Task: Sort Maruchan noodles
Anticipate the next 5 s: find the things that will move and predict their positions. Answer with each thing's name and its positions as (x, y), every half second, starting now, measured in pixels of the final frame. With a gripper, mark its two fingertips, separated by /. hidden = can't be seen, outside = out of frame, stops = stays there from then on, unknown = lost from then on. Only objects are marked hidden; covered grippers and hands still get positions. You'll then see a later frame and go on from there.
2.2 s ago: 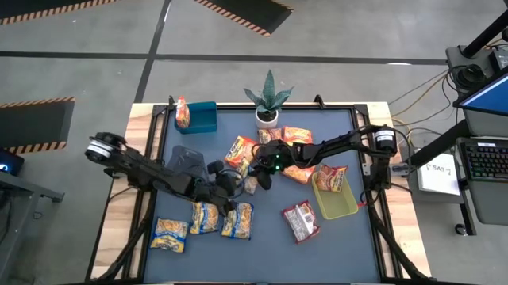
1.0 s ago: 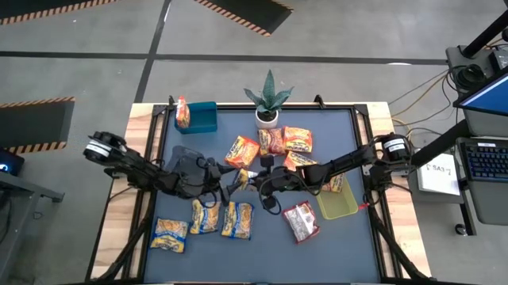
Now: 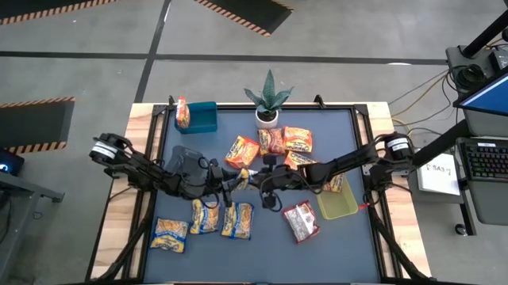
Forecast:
blue and yellow noodle packet: (247, 179) (250, 179) (216, 164) (193, 153) (184, 153) (184, 157) (183, 159) (182, 158) (182, 157) (182, 159) (185, 161)
robot's left gripper: (242, 174)/(244, 177) (244, 176)/(245, 178) (215, 162)/(216, 164) (191, 152)/(192, 154) (188, 145)/(190, 147) (193, 150)/(194, 152) (189, 151)/(192, 155) (182, 146)/(186, 150) (182, 145)/(187, 149) (178, 146)/(185, 154) (181, 177)/(183, 183)
robot's right gripper: (249, 182)/(249, 177) (258, 175)/(259, 162) (276, 166)/(278, 150) (281, 162)/(283, 147) stops

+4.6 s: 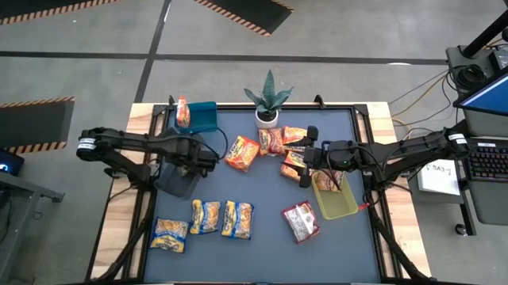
robot's left gripper: (179, 146)/(186, 155) (179, 178)/(180, 183) (194, 173)/(194, 173) (185, 147)/(186, 153) (187, 144)/(192, 156) (186, 147)/(190, 156) (190, 156)/(190, 156) (191, 165)/(191, 165) (184, 173)/(184, 173) (185, 166)/(185, 166) (185, 158)/(185, 158)

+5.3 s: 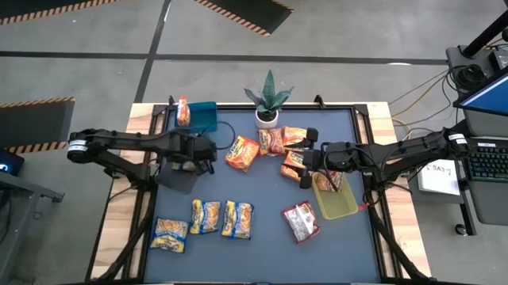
orange noodle packet: (242, 153) (242, 153) (242, 153) (242, 154) (241, 155) (245, 168) (251, 181) stops
orange noodle packet: (183, 112) (183, 112) (183, 112) (184, 112) (185, 112) (192, 115) (198, 117) stops
robot's left gripper: (198, 149)/(198, 149) (235, 158)/(235, 158) (233, 159)/(233, 159) (233, 154)/(233, 154) (222, 147)/(222, 147) (224, 149)/(224, 149) (230, 158)/(230, 158) (239, 170)/(240, 172) (244, 169)/(249, 178) stops
robot's right gripper: (282, 163)/(284, 147) (282, 162)/(284, 148) (277, 166)/(280, 157) (255, 150)/(258, 147) (243, 153)/(243, 153) (249, 179)/(249, 179) (266, 181)/(266, 181) (263, 181)/(263, 181) (265, 173)/(265, 172) (266, 180)/(266, 180) (260, 186)/(260, 186)

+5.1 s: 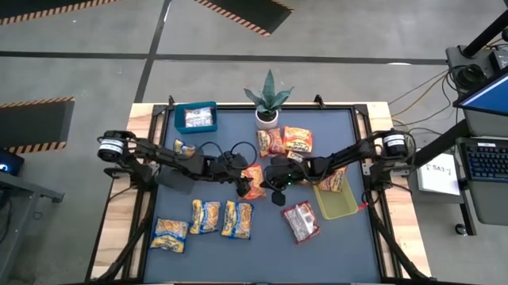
orange noodle packet: (251, 181) (250, 181) (250, 181) (250, 180) (250, 180) (250, 180) (251, 180) (252, 182) (252, 177) (231, 143) (195, 105)
robot's left gripper: (247, 169)/(252, 179) (240, 172)/(246, 181) (235, 168)/(243, 175) (233, 168)/(245, 176) (239, 170)/(250, 177) (239, 170)/(250, 177) (240, 169)/(247, 174) (243, 171)/(247, 175) (246, 167)/(250, 171) (227, 135)/(232, 139) (177, 102)/(183, 102)
robot's right gripper: (259, 186)/(259, 186) (260, 187)/(260, 187) (263, 187)/(263, 187) (263, 187)/(263, 187) (262, 187)/(262, 187) (262, 187)/(262, 187) (262, 187)/(262, 187) (261, 183)/(261, 182) (265, 179)/(265, 173) (268, 169)/(268, 161) (263, 169)/(263, 162)

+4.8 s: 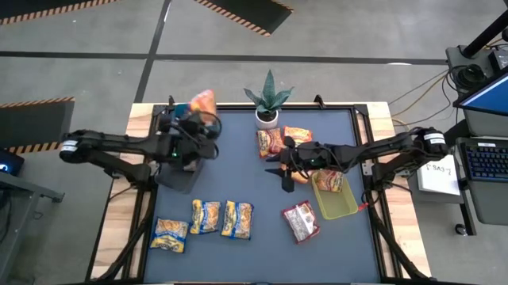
orange noodle packet: (203, 107) (183, 103) (173, 102) (178, 105) (179, 106) stops
robot's left gripper: (192, 107)/(199, 109) (165, 104)/(171, 103) (166, 105)/(172, 103) (173, 107)/(178, 106) (175, 109)/(181, 108) (173, 112)/(183, 111) (165, 111)/(177, 110) (194, 131)/(205, 137) (218, 198)/(219, 212) (227, 224)/(228, 238) (228, 232)/(230, 245)
robot's right gripper: (265, 169)/(265, 161) (261, 168)/(262, 161) (261, 166)/(262, 159) (261, 166)/(262, 159) (262, 167)/(263, 159) (262, 167)/(263, 159) (262, 167)/(263, 160) (261, 176)/(261, 170) (259, 203)/(260, 197) (263, 222)/(264, 216) (257, 216)/(259, 208)

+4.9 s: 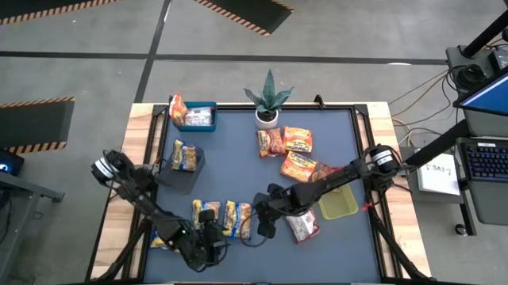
blue and yellow noodle packet: (237, 220) (237, 220) (238, 221) (239, 225) (238, 226) (239, 222) (243, 212) (248, 204) stops
robot's left gripper: (228, 231)/(229, 245) (228, 231)/(231, 244) (228, 230)/(231, 242) (228, 230)/(231, 242) (229, 229)/(231, 241) (229, 231)/(231, 244) (229, 212)/(233, 226) (238, 194)/(241, 208) (243, 192)/(245, 205) (250, 197)/(251, 209) (251, 199)/(251, 204)
robot's right gripper: (258, 217)/(259, 210) (248, 212)/(254, 199) (245, 212)/(252, 200) (238, 226)/(242, 214) (237, 227)/(239, 218) (238, 225)/(239, 219) (250, 212)/(250, 205) (253, 208)/(253, 202) (253, 208)/(253, 201) (252, 203)/(251, 197) (252, 204)/(251, 196)

